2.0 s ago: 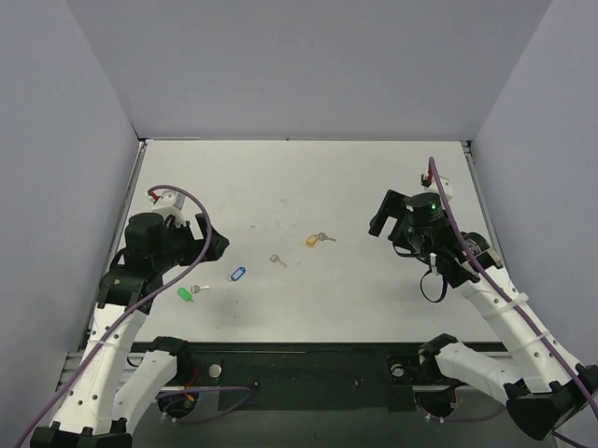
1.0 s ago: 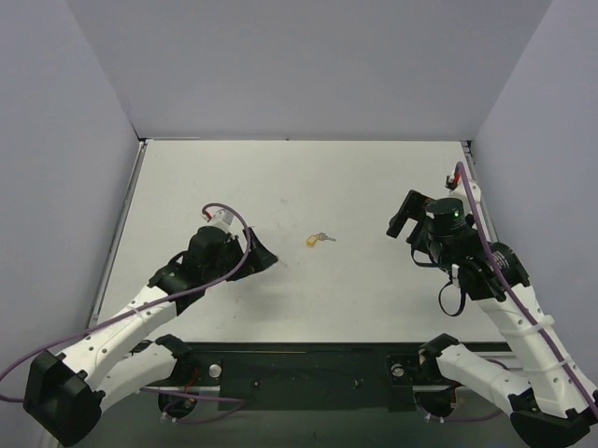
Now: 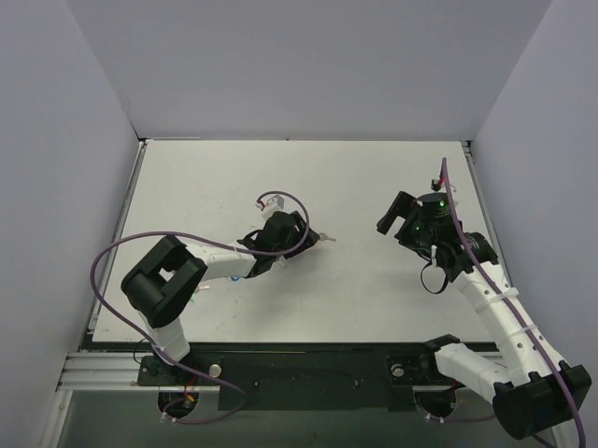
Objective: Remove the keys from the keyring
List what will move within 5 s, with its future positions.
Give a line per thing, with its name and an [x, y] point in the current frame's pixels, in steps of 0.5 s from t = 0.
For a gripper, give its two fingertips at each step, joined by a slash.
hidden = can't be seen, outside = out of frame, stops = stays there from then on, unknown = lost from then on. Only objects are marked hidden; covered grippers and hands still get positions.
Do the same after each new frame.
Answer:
keyring with yellow tag and silver key: [319, 239] [319, 239] [319, 239] [319, 239] [320, 238] [319, 232] [306, 221] [276, 221] [269, 223] [267, 220] [267, 217]
robot's left gripper: [302, 244]/[317, 236] [302, 243]/[314, 235] [305, 240]/[315, 233] [309, 237]/[316, 232] [314, 234]/[314, 234] [318, 226]/[318, 226] [307, 213]/[307, 213] [274, 214]/[274, 214] [266, 216]/[266, 216] [264, 210]/[264, 210] [264, 206]/[264, 206]
robot's right gripper: [379, 224]/[411, 240] [378, 224]/[409, 239] [377, 224]/[408, 239] [376, 225]/[407, 240] [376, 224]/[407, 239] [370, 221]/[398, 237] [345, 206]/[363, 213] [320, 221]/[327, 216] [287, 236]/[298, 225] [281, 230]/[291, 217] [273, 224]/[278, 212]

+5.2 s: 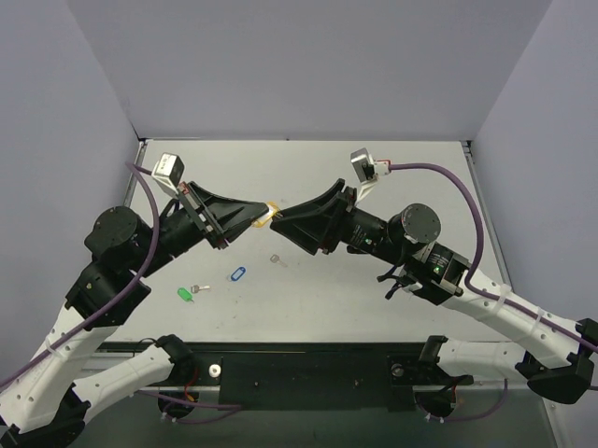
keyring with yellow tag and silver key: [267, 216] [267, 217] [267, 217] [268, 222] [273, 235] [287, 269] [298, 309] [292, 335] [283, 336] [280, 330] [277, 326]
robot's left gripper: [265, 205]/[265, 205] [266, 205]/[266, 205] [265, 205]/[265, 205] [266, 206]/[266, 206] [264, 212]/[264, 212] [256, 247]/[259, 241] [258, 286]/[266, 288] [269, 296]/[268, 304] [267, 305]/[264, 313] stops
robot's right gripper: [272, 222]/[275, 214] [273, 219]/[274, 216] [274, 217]/[275, 213] [272, 216]/[273, 214] [275, 221]/[276, 219] [295, 264]/[296, 263] [308, 306]/[310, 305] [289, 336]/[290, 334] [283, 333]/[284, 331] [279, 327]/[280, 325] [277, 323]/[278, 321]

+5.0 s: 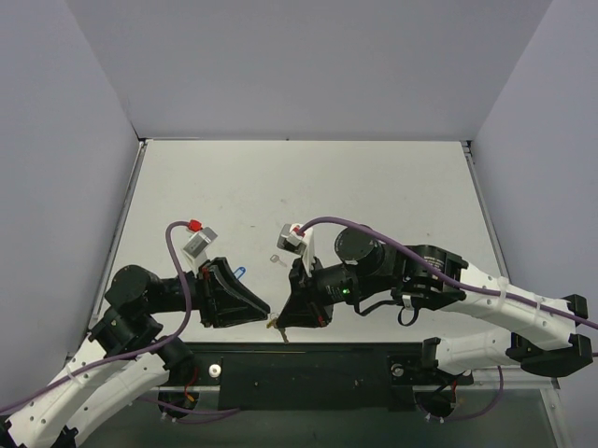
keyring with yellow tag and silver key: [278, 326] [276, 327] [280, 323] [284, 306] [284, 289] [284, 286] [283, 286] [283, 286] [285, 287] [288, 292] [287, 299]
robot's left gripper: [270, 307]/[268, 312] [274, 310]/[272, 314] [277, 315]/[277, 315] [277, 288]/[277, 288] [275, 273]/[275, 273] [276, 269]/[276, 269] [276, 268]/[276, 269] [276, 268]/[276, 269] [278, 270]/[278, 270] [285, 277]/[285, 277] [285, 287]/[285, 287]
robot's right gripper: [277, 323]/[278, 321] [276, 320]/[277, 318] [277, 324]/[279, 316] [293, 286]/[300, 275] [287, 274]/[292, 267] [281, 274]/[283, 271] [281, 274]/[282, 273] [281, 275]/[282, 274] [283, 278]/[284, 276] [290, 282]/[291, 281] [289, 292]/[290, 290]

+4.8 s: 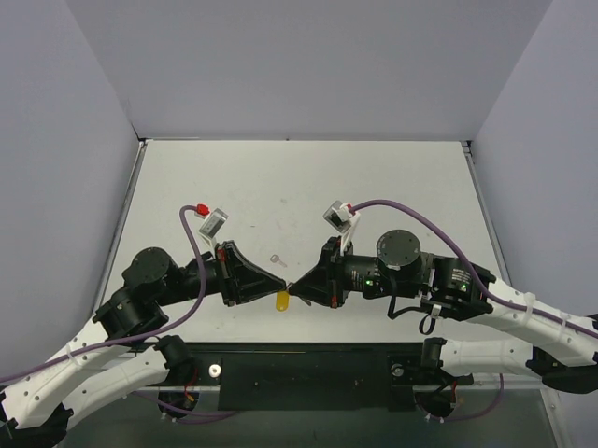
keyring with yellow tag and silver key: [289, 297] [286, 302] [283, 304] [282, 300] [282, 299] [282, 299] [282, 298] [281, 297] [289, 289] [291, 284] [291, 284]
robot's left gripper: [285, 283]/[285, 283] [284, 289]/[284, 289] [283, 290]/[283, 290] [283, 286]/[283, 286] [283, 285]/[283, 285] [282, 285]/[282, 285] [282, 284]/[282, 284] [283, 284]/[283, 284] [278, 280]/[278, 287] [282, 277]/[281, 282] [283, 271]/[281, 275]

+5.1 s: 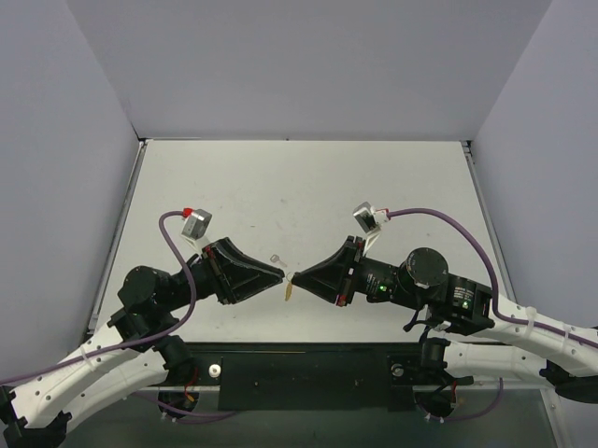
keyring with yellow tag and silver key: [291, 285] [294, 278] [295, 269] [288, 275] [286, 280] [285, 285] [285, 289] [286, 292] [285, 302] stops
robot's left gripper: [283, 271]/[282, 275] [291, 279]/[291, 280] [288, 277]/[287, 282] [283, 269]/[283, 273] [269, 265]/[269, 270] [281, 271]/[281, 275] [283, 276]/[283, 278] [286, 279]/[286, 279] [286, 294]/[286, 294] [284, 303]/[284, 303] [275, 289]/[279, 309]
robot's right gripper: [292, 278]/[293, 276] [292, 276]/[293, 274] [292, 276]/[293, 274] [290, 278]/[291, 277] [288, 281]/[288, 280] [286, 283]/[287, 281] [286, 284]/[287, 282] [287, 284]/[288, 283] [287, 296]/[288, 295] [284, 306]/[285, 305] [284, 302]/[285, 300]

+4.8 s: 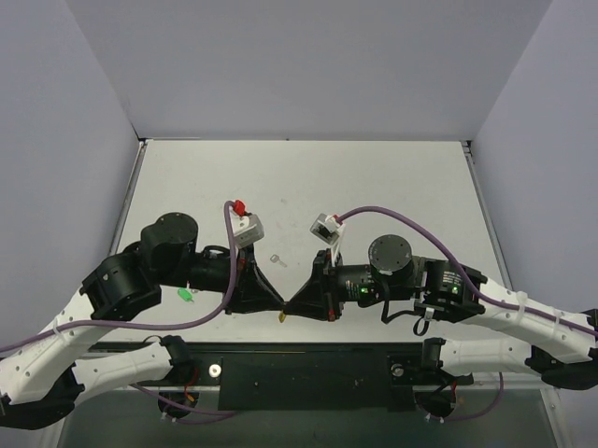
keyring with yellow tag and silver key: [283, 313] [287, 299] [280, 287] [281, 284] [281, 285] [281, 288] [286, 304] [289, 318] [287, 325] [282, 320] [289, 306]
robot's left gripper: [282, 302]/[283, 306] [267, 276]/[270, 294] [272, 267]/[272, 274] [276, 270]/[276, 274] [279, 270]/[278, 272] [282, 273]/[282, 273] [279, 290]/[279, 290] [282, 308]/[282, 308] [280, 315]/[280, 315] [281, 315]/[281, 315] [264, 290]/[266, 308]
robot's right gripper: [284, 308]/[284, 306] [288, 295]/[289, 293] [282, 284]/[282, 283] [282, 280]/[283, 279] [282, 279]/[283, 278] [282, 281]/[283, 279] [280, 294]/[281, 293] [283, 312]/[284, 311] [282, 318]/[283, 317] [283, 318]/[284, 317] [293, 302]/[294, 300]

